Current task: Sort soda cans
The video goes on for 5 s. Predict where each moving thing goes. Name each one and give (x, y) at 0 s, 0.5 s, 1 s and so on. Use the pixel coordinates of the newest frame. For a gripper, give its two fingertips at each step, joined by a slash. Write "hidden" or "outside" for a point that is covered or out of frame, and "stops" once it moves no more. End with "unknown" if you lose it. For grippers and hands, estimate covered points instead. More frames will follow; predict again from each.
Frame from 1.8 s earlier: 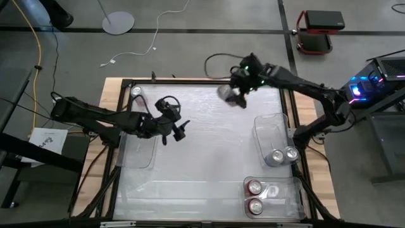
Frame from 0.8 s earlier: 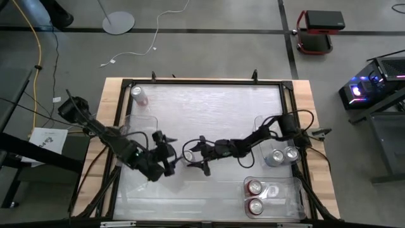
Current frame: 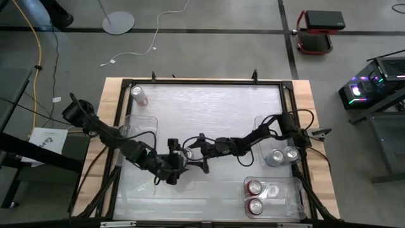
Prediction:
silver and pink soda can: (187, 156) (187, 156) (187, 156) (187, 156) (187, 156) (187, 155) (182, 152) (152, 152) (143, 153) (144, 155) (142, 160)
clear plastic bin: (138, 142) (138, 142) (138, 142) (138, 142) (138, 142) (138, 142) (138, 142) (138, 142) (139, 142) (140, 142) (148, 142)
robot's left gripper: (189, 151)/(189, 168) (189, 146)/(191, 162) (184, 142)/(190, 156) (186, 142)/(191, 156) (187, 148)/(192, 162) (188, 148)/(193, 159) (183, 143)/(188, 155) (150, 143)/(157, 155) (139, 143)/(147, 152) (143, 147)/(150, 155) (141, 154)/(149, 165)
robot's right gripper: (186, 162)/(185, 148) (194, 159)/(194, 145) (204, 156)/(205, 142) (203, 156)/(205, 142) (203, 156)/(205, 142) (203, 157)/(205, 143) (204, 158)/(205, 144) (202, 153)/(204, 139) (201, 147)/(202, 133) (198, 149)/(199, 135) (195, 148)/(196, 134)

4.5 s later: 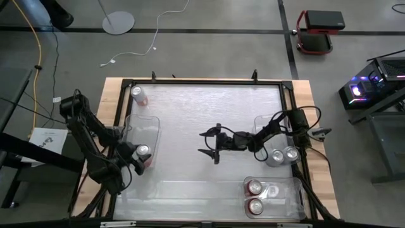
clear plastic bin: (140, 142) (148, 142) (149, 143) (147, 144) (141, 145) (138, 145) stops
robot's left gripper: (143, 147)/(150, 155) (141, 154)/(149, 165) (134, 148)/(142, 160) (139, 141)/(148, 153) (145, 140)/(153, 153) (146, 131)/(156, 143) (145, 100)/(157, 109) (138, 94)/(150, 97) (131, 88)/(145, 90) stops
robot's right gripper: (198, 149)/(199, 135) (195, 148)/(196, 134) (188, 152)/(188, 139) (174, 144)/(174, 138) (161, 135)/(161, 134) (167, 125)/(167, 125) (200, 126)/(200, 126) (202, 128)/(202, 128) (201, 134)/(201, 134) (200, 140)/(200, 140) (200, 142)/(200, 142)

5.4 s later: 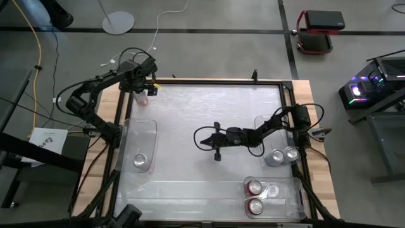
silver and pink soda can: (140, 96) (141, 97) (143, 100) (146, 111) (146, 131) (149, 129) (150, 130) (142, 149) (128, 162) (115, 172) (118, 173)
robot's left gripper: (133, 92)/(147, 95) (135, 93)/(147, 96) (134, 94)/(144, 99) (148, 107)/(158, 114) (141, 133)/(152, 138) (139, 120)/(150, 123) (145, 122)/(152, 131) (144, 136)/(146, 148) (123, 157)/(128, 168) (108, 163)/(114, 175) (110, 165)/(116, 176)
robot's right gripper: (200, 142)/(200, 142) (200, 143)/(200, 143) (200, 145)/(200, 145) (200, 145)/(200, 145) (200, 145)/(200, 145) (200, 148)/(200, 148) (200, 150)/(200, 150) (201, 152)/(201, 152) (197, 152)/(197, 152) stops

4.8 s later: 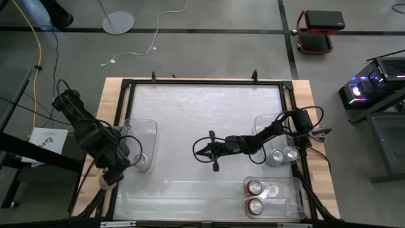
silver and pink soda can: (111, 177) (128, 165) (116, 170) (117, 167) (123, 166) (119, 171) (115, 175) (127, 166) (121, 168) (123, 165) (124, 162)
robot's left gripper: (105, 167)/(111, 179) (121, 157)/(126, 167) (112, 159)/(117, 170) (112, 157)/(116, 168) (125, 151)/(127, 164) (113, 160)/(113, 173) (116, 162)/(115, 176) (131, 154)/(125, 168) (125, 158)/(116, 171) (127, 155)/(118, 168) (128, 149)/(119, 161)

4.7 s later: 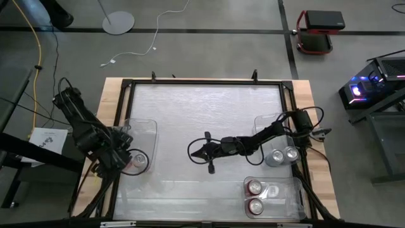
robot's left gripper: (126, 153)/(117, 165) (129, 148)/(120, 160) (127, 148)/(120, 161) (126, 146)/(120, 159) (128, 150)/(122, 163) (129, 155)/(124, 167) (133, 155)/(129, 170) (123, 157)/(121, 173) (132, 138)/(134, 155) (143, 104)/(153, 120) (171, 120)/(173, 136)
robot's right gripper: (191, 155)/(191, 155) (191, 155)/(191, 155) (191, 157)/(191, 157) (191, 158)/(191, 158) (191, 159)/(191, 159) (191, 160)/(191, 160) (191, 160)/(191, 160) (191, 160)/(191, 160) (193, 159)/(193, 159) (229, 147)/(229, 147) (245, 130)/(245, 130)

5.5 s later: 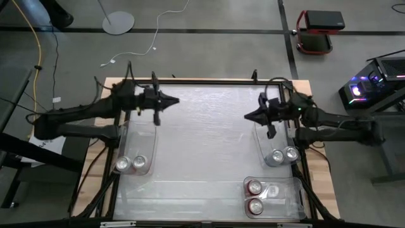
robot's left gripper: (180, 100)/(180, 101) (155, 114)/(155, 114) (161, 127)/(161, 127) (160, 129)/(160, 129) (160, 130)/(160, 130) (160, 129)/(160, 129) (160, 130)/(160, 130) (159, 137)/(159, 137) stops
robot's right gripper: (243, 117)/(243, 117) (249, 119)/(249, 119) (249, 122)/(249, 122) (256, 128)/(256, 128) (255, 126)/(255, 126) (254, 126)/(254, 126) (254, 128)/(254, 128) (255, 134)/(255, 134) stops

